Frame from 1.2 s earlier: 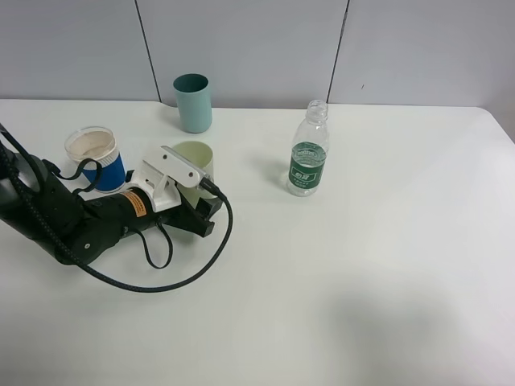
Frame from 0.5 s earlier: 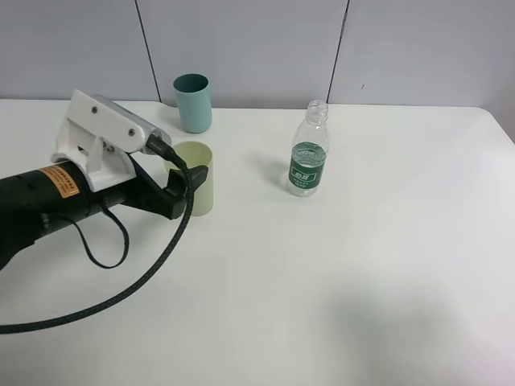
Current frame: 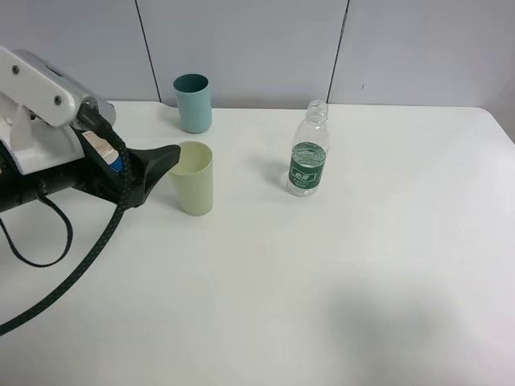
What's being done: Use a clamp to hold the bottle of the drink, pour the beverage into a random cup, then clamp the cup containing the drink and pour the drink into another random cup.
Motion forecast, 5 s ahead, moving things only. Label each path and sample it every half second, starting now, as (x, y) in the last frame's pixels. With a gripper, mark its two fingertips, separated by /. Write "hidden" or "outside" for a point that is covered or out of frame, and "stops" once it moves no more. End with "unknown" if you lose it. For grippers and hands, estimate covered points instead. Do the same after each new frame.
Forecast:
black robot gripper: (180, 150)/(178, 146) (93, 108)/(90, 103) outside outside outside outside outside outside outside outside outside

